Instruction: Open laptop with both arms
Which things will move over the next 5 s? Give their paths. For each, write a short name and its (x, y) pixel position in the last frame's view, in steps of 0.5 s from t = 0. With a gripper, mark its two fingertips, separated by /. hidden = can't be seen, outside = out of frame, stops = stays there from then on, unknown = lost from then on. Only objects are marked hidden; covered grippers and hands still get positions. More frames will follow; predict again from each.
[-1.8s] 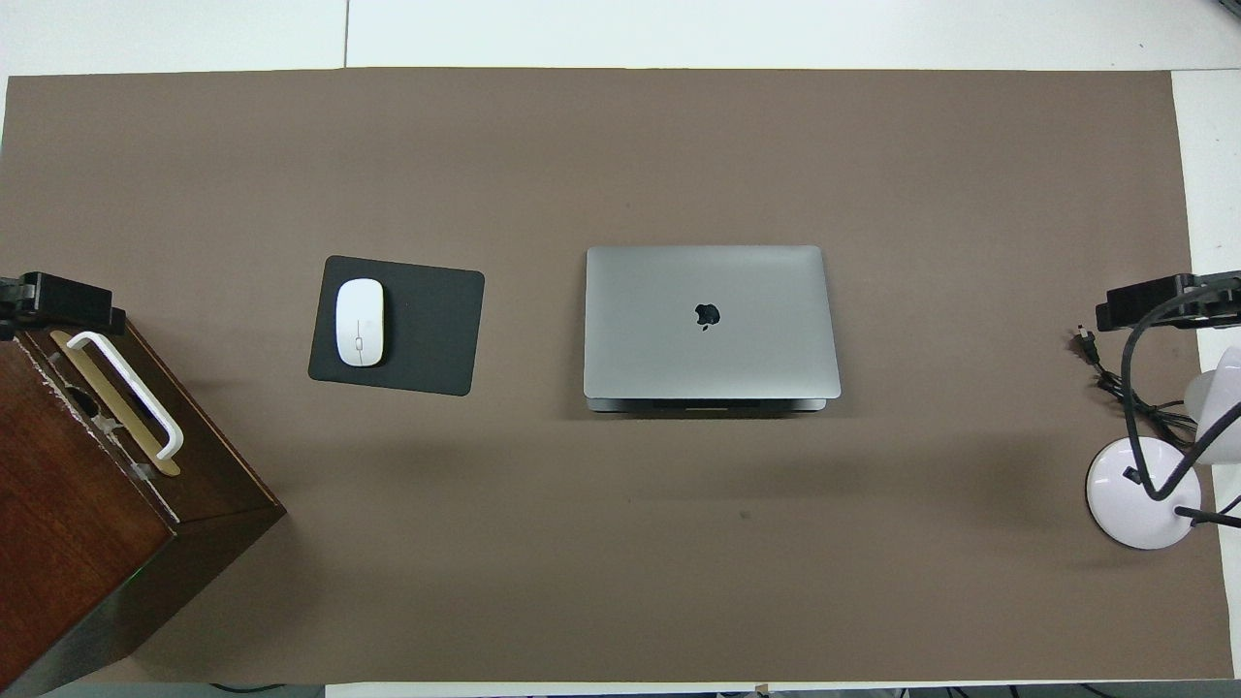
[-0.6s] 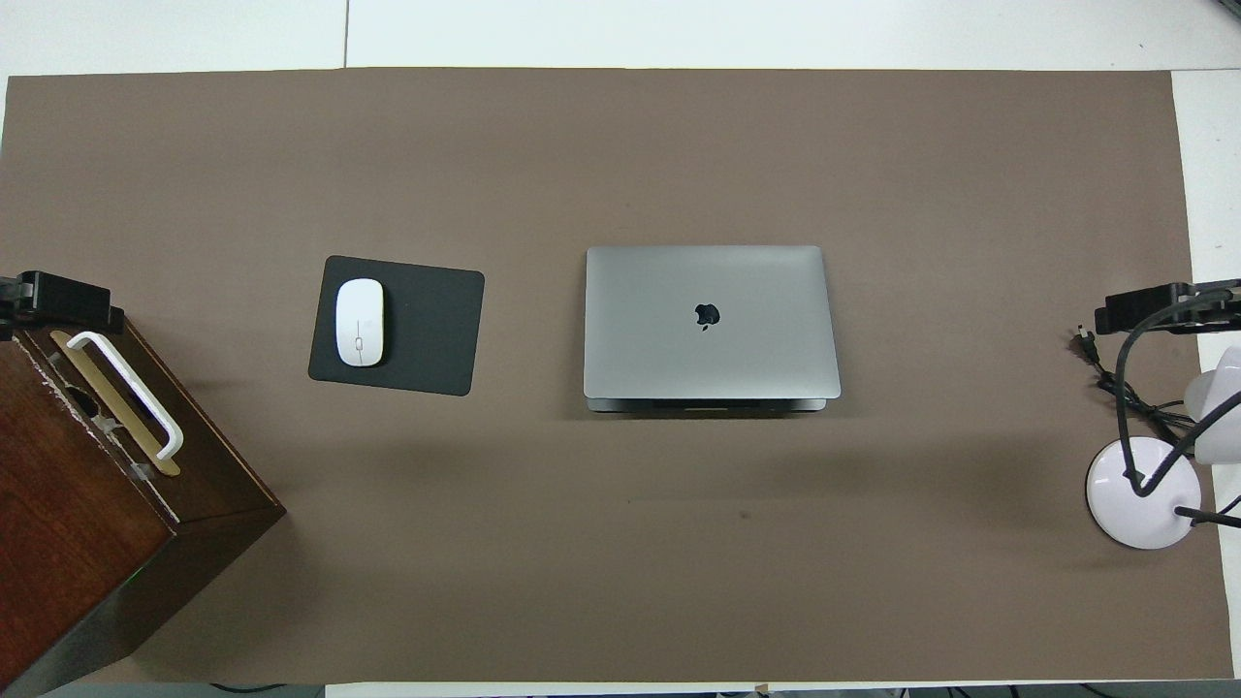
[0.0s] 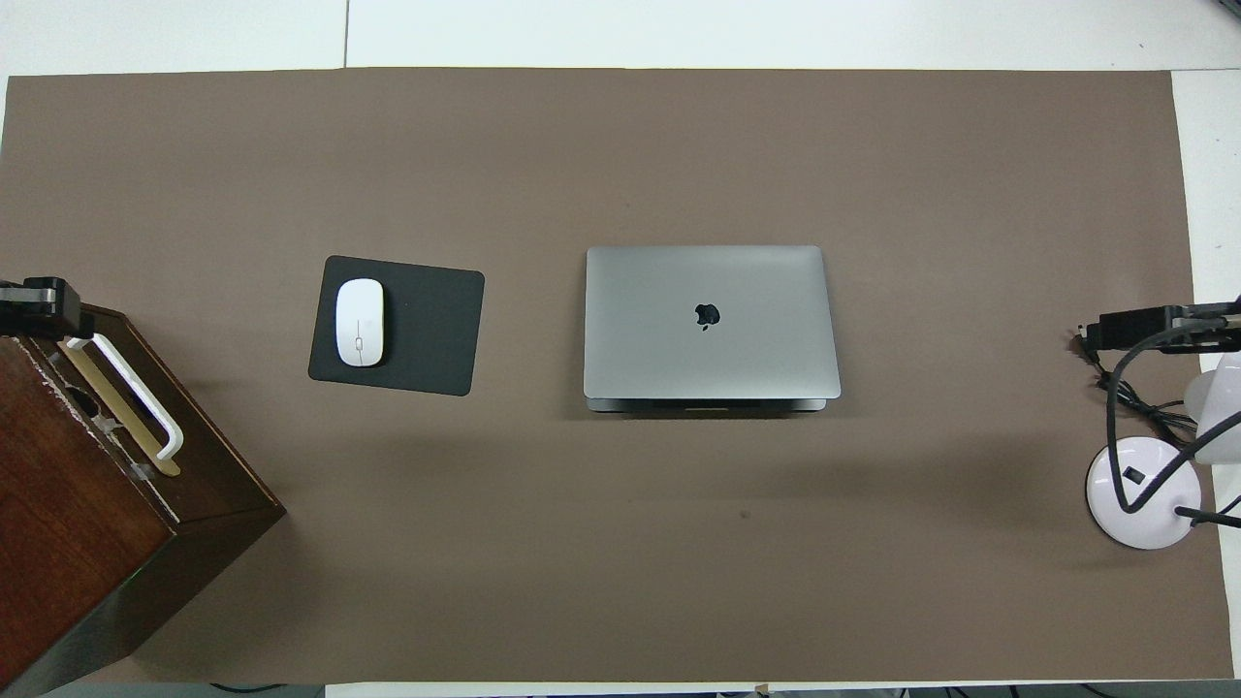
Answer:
robot's left gripper: (87, 325)/(53, 328) (74, 316)/(73, 316) (147, 317)/(146, 317) (254, 340)/(253, 340) (355, 367)/(354, 367) (444, 392)/(443, 392) (510, 400)/(509, 400) (539, 405)/(538, 405) (558, 417)/(557, 417) (577, 405)/(576, 405) (586, 393)/(586, 392)
robot's right gripper: (1195, 336)/(1095, 335) (1195, 348)/(1110, 345) (1120, 391)/(1042, 389) (977, 406)/(905, 396) (858, 457)/(791, 431) (820, 475)/(759, 449) (775, 513)/(733, 464) (775, 518)/(735, 466) (760, 525)/(734, 462) (764, 516)/(741, 450) (768, 459)/(742, 403)

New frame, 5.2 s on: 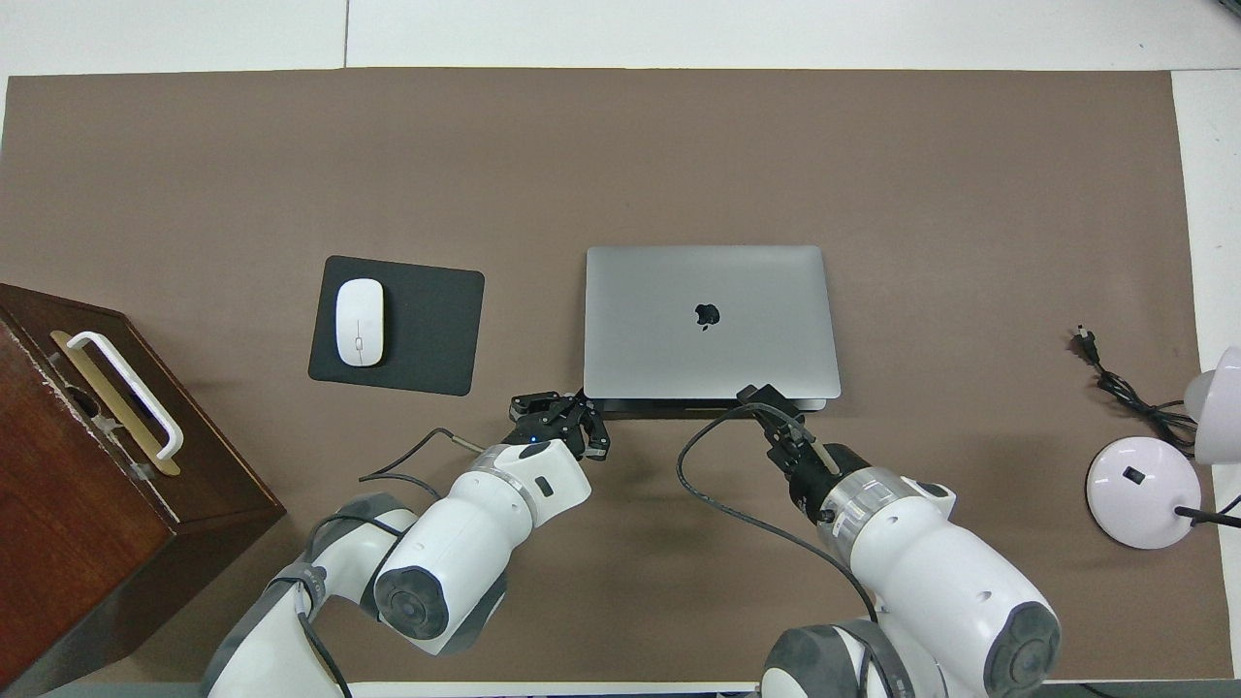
robot's right gripper: (773, 443)/(745, 391) (756, 434)/(724, 388) (752, 430)/(720, 386) (742, 422)/(710, 378) (734, 412)/(702, 368) (725, 405)/(693, 360) (712, 390)/(680, 345) (693, 366)/(662, 320) (669, 333)/(638, 283) (648, 292)/(618, 239) (634, 258)/(605, 201)

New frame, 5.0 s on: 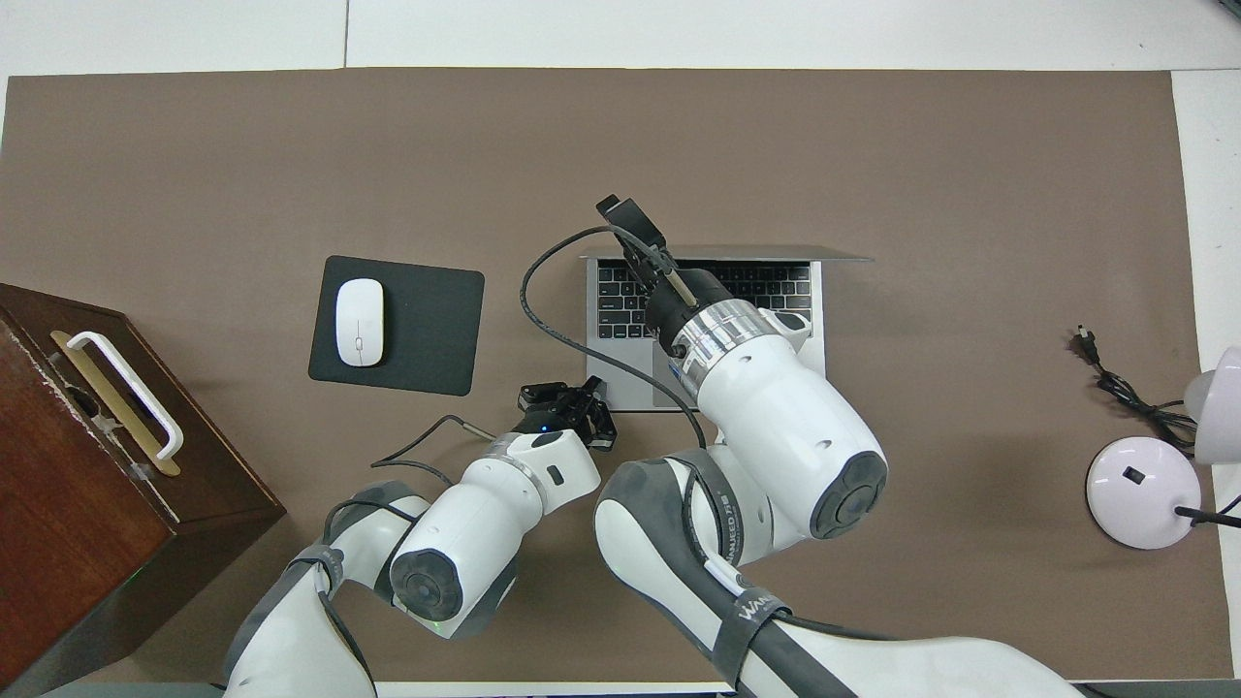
silver laptop: (712, 330) (712, 316) (712, 304) stops
robot's left gripper: (596, 381)/(595, 380) (596, 381)/(595, 380) (596, 381)/(595, 380) (596, 381)/(595, 380) (596, 381)/(595, 380) (599, 380)/(598, 380) (599, 378)/(598, 378) (573, 380)/(573, 380) (517, 370)/(516, 370) (426, 381)/(425, 381) (366, 390)/(307, 378)
robot's right gripper: (635, 261)/(606, 204) (637, 227)/(607, 166) (646, 198)/(618, 131) (660, 166)/(633, 95) (644, 154)/(613, 77) (586, 121)/(544, 34) (672, 76)/outside (842, 111)/(760, 70) (1049, 149)/(935, 161) (1149, 208)/(1039, 225) (1110, 257)/(1007, 255)

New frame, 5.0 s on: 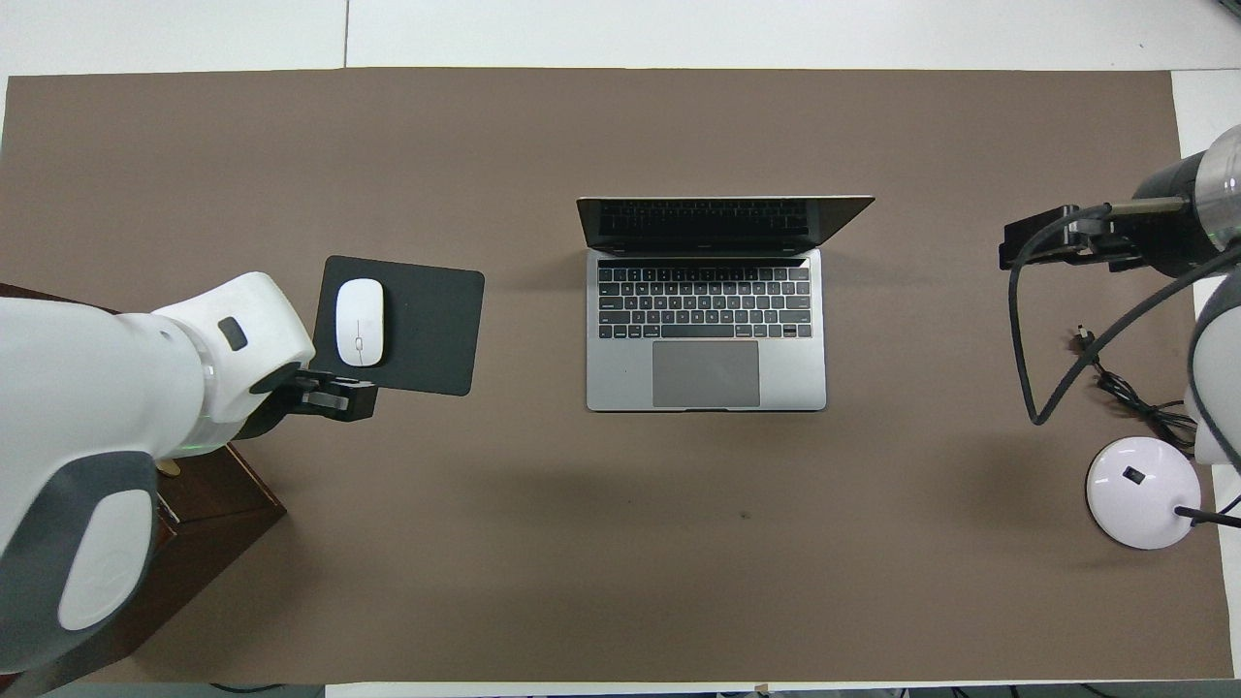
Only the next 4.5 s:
robot's left gripper: (362, 389)/(298, 377) (246, 364)/(153, 359) (154, 345)/(58, 351) (106, 318)/(4, 327) (81, 282)/outside (116, 296)/(17, 306) (104, 313)/(1, 322) (120, 337)/(20, 346) (108, 341)/(5, 349) (109, 341)/(5, 349)
robot's right gripper: (1110, 258)/(1007, 256) (1107, 259)/(1004, 256) (1115, 258)/(1011, 255) (1135, 261)/(1032, 257) (1185, 289)/(1079, 285) (1200, 296)/(1091, 293) (1196, 309)/(1088, 305) (1195, 310)/(1088, 305) (1196, 297)/(1089, 293) (1208, 298)/(1100, 292)

